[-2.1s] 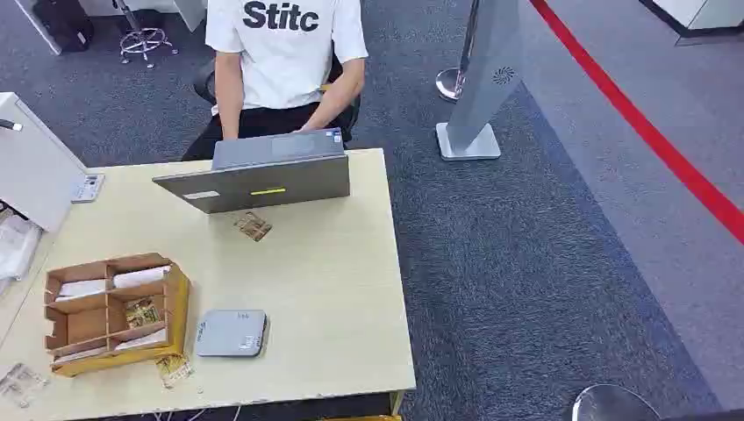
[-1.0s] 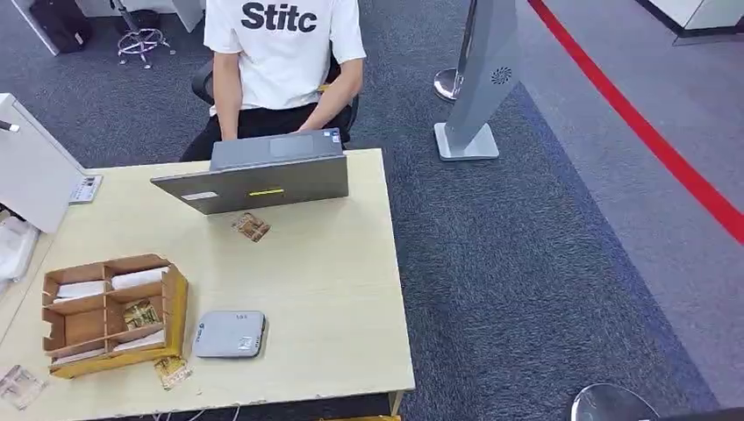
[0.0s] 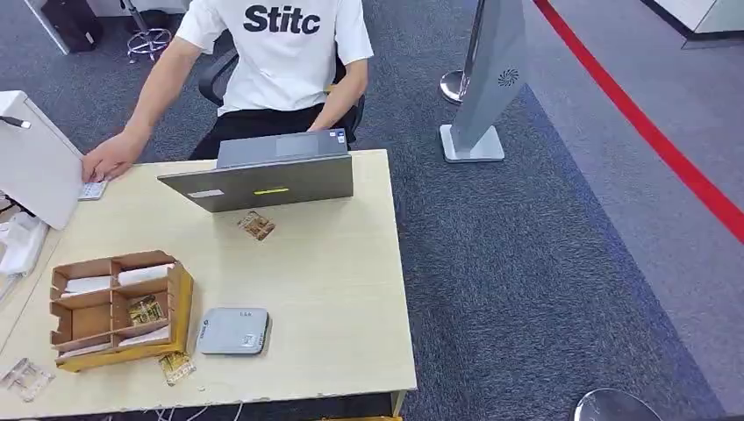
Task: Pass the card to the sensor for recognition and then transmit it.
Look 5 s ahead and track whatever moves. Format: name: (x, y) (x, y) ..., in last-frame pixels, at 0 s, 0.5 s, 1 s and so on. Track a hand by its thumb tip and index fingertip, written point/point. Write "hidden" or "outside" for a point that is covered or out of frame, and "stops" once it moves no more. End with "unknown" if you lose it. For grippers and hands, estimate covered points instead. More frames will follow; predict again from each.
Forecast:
white ID card: (94, 186) (142, 185) (142, 185) (143, 185) (144, 183) (136, 174) (89, 173) (85, 169) (81, 165) (92, 175) (162, 242)
yellow printed card: hidden (94, 186) hidden (83, 183) (90, 170) (99, 186) stops
robot hand: outside outside (70, 187)/(35, 105) (79, 191)/(56, 107) (74, 170)/(76, 153) (72, 170)/(71, 148) (81, 190)/(59, 112) (78, 183)/(63, 127) (75, 176)/(67, 143) (88, 183)/(84, 168) (159, 248)/(157, 235)
human hand on the left: (103, 178)/(88, 180) (141, 173)/(126, 179) (109, 176)/(92, 174) (85, 178)/(66, 184) (103, 160)/(91, 158) (143, 168)/(135, 176) (89, 160)/(93, 169) (138, 153)/(137, 161) (187, 145)/(181, 153) (228, 140)/(217, 146) (232, 140)/(221, 146)

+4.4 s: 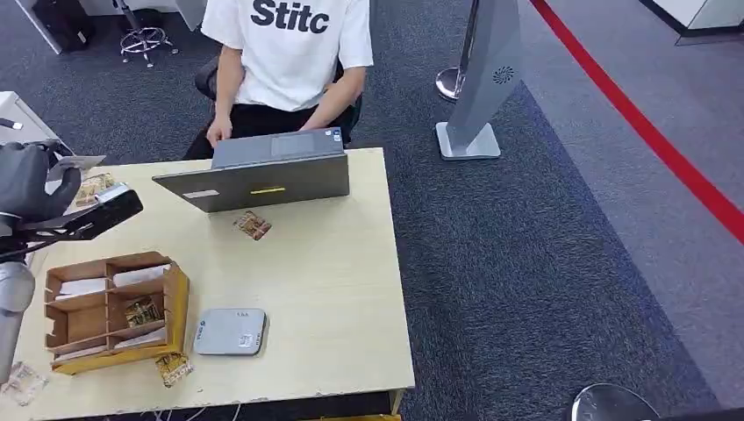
white ID card: (78, 162) (148, 229) (218, 296) (230, 316) (232, 310) (206, 251) (164, 187) (121, 123) (122, 132) (135, 159) (144, 180)
robot hand: (73, 170)/(70, 155) (145, 235)/(143, 222) (217, 301)/(216, 289) (228, 321)/(227, 308) (229, 317)/(229, 303) (205, 257)/(203, 244) (169, 208)/(161, 178) (132, 165)/(117, 115) (132, 221)/(124, 161) (141, 301)/(144, 235) (142, 370)/(153, 298)
human hand on the left: (227, 140)/(216, 147) (231, 140)/(220, 146) (236, 141)/(225, 145) (215, 145)/(208, 150) (191, 138)/(181, 142) (136, 121)/(130, 130) (114, 115)/(107, 122) (103, 112)/(92, 115) (100, 136)/(84, 141) (99, 166)/(78, 174) (98, 189)/(75, 200)

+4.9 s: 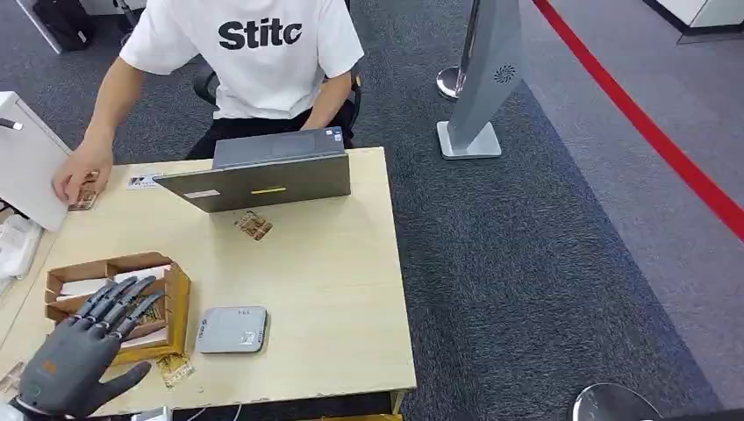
divided cardboard box: (120, 312) (120, 312) (120, 312) (120, 312) (118, 314) (117, 314) (117, 314) (117, 314) (109, 330) (107, 334) (105, 334)
yellow printed card: hidden hidden hidden hidden hidden hidden hidden (72, 349) (62, 341) (29, 282) hidden
robot hand: (149, 365)/(160, 294) (113, 388)/(125, 314) (78, 412)/(89, 333) (63, 404)/(68, 323) (69, 397)/(69, 317) (73, 387)/(68, 312) (72, 375)/(67, 299) (62, 355)/(68, 333) (52, 341)/(63, 323) (17, 287)/(28, 267) outside
human hand on the left: (98, 190)/(73, 201) (102, 186)/(84, 195) (105, 182)/(95, 189) (110, 235)/(63, 260) (107, 259)/(58, 282) (121, 178)/(105, 187) (116, 165)/(111, 171) (114, 167)/(110, 174) (115, 168)/(111, 175) (73, 183)/(42, 204) (30, 153)/(10, 164)

